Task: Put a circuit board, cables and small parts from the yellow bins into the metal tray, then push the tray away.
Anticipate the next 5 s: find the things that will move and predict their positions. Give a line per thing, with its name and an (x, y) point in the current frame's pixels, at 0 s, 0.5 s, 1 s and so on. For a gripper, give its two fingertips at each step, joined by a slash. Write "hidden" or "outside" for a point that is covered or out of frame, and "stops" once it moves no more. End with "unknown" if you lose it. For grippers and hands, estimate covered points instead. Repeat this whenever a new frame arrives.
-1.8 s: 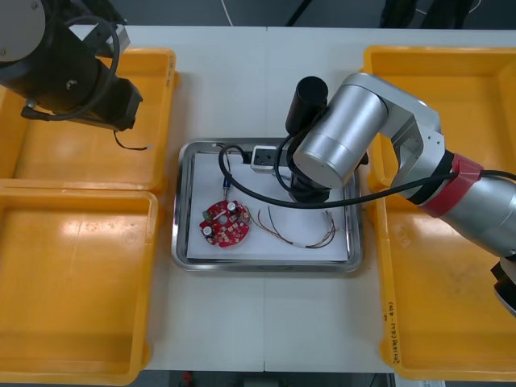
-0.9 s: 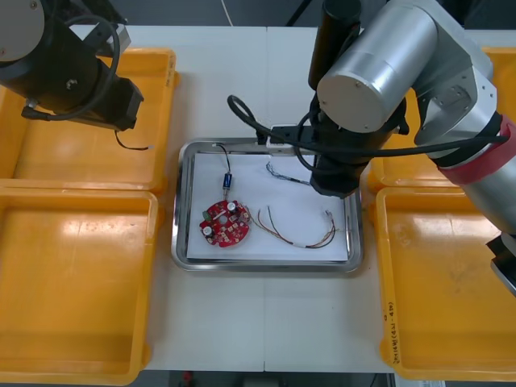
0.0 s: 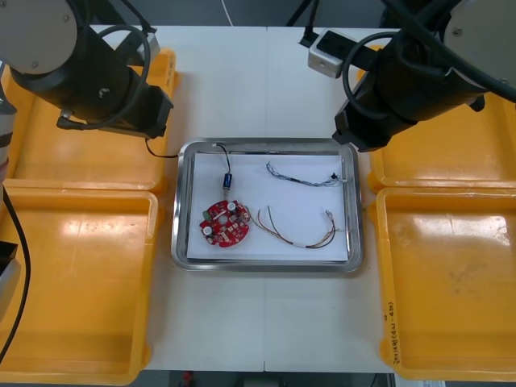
blue cylindrical part with black wire: (152, 138) (194, 164) (225, 181) (238, 188) (240, 189) (244, 191) (247, 193) stops
robot's left gripper: (161, 134)/(152, 133) (203, 160)/(195, 158) (233, 177)/(225, 175) (244, 185)/(236, 184) (249, 187)/(230, 182) (250, 185)/(226, 180) (241, 173)/(215, 169) (201, 152)/(174, 149) (151, 132)/(123, 130) (93, 138)/(63, 138) (41, 162)/(9, 164)
robot's right gripper: (338, 139)/(355, 114) (407, 138)/(433, 123) (485, 160)/outside outside (506, 196)/outside (500, 212)/outside (501, 219)/outside (501, 219)/outside (501, 219)/outside (488, 215)/outside (414, 220)/(437, 206)

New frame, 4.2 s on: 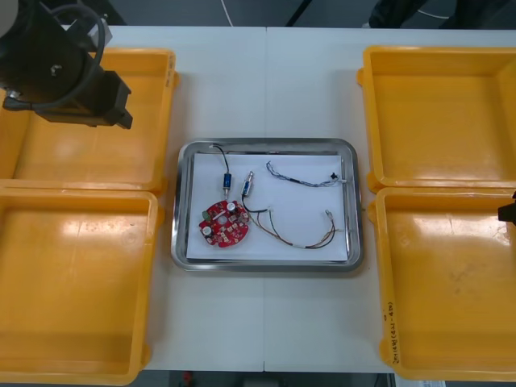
blue cylindrical part with black wire: (248, 193) (248, 193) (248, 193) (248, 193) (248, 193) (248, 193) (248, 193) (248, 193) (249, 197) (248, 181) (246, 164)
metal tray: (267, 205) (267, 205) (267, 205) (267, 205) (267, 205) (267, 205) (267, 205) (267, 205) (267, 208) (266, 190) (265, 173)
robot's left gripper: (130, 126)/(100, 125) (70, 148)/(39, 149) (29, 177)/outside (13, 210)/outside (10, 215)/outside stops
robot's right gripper: (500, 216)/outside (464, 219)/(492, 211) (387, 230)/(408, 211) (332, 251)/(347, 224) (315, 270)/(322, 240) (277, 266)/(282, 236) (272, 281)/(273, 253) (263, 284)/(265, 256) (265, 275)/(265, 268) (263, 264)/(263, 256) (264, 235)/(264, 228)

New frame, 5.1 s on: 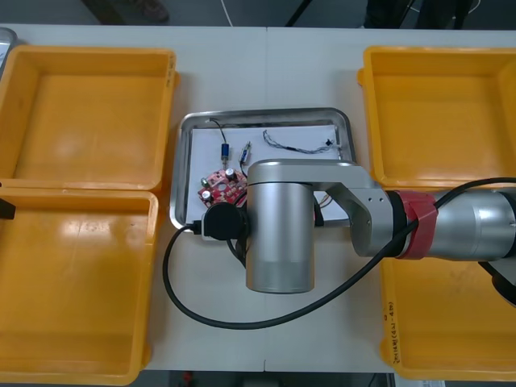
blue cylindrical part with black wire: (246, 161) (249, 145) (251, 128) (254, 111) (253, 100) (249, 93) (250, 82) (252, 77) stops
metal tray: (264, 169) (266, 152) (268, 134) (270, 117) (269, 103) (265, 96) (268, 86) (269, 81) stops
robot's right gripper: (266, 230)/(266, 223) (268, 206)/(268, 199) (267, 185)/(267, 179) (270, 167)/(270, 161) (270, 152)/(270, 147) (266, 146)/(266, 141) (268, 136)/(268, 131) (268, 132)/(268, 127) (267, 129)/(267, 124) (267, 138)/(267, 114) (270, 140)/(270, 115)

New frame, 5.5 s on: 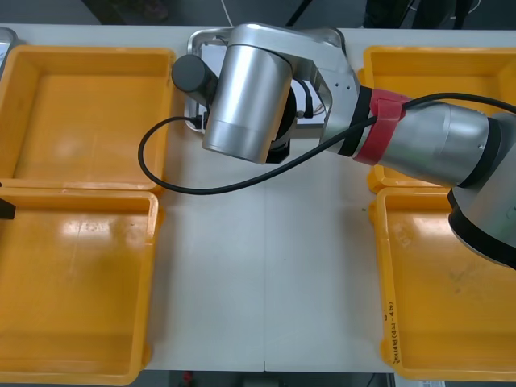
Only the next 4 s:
robot's right gripper: (272, 145)/(274, 117) (278, 154)/(291, 126) (298, 159)/(322, 141) (396, 162)/(425, 154) (458, 166)/(490, 166) (489, 196)/outside (495, 220)/outside stops

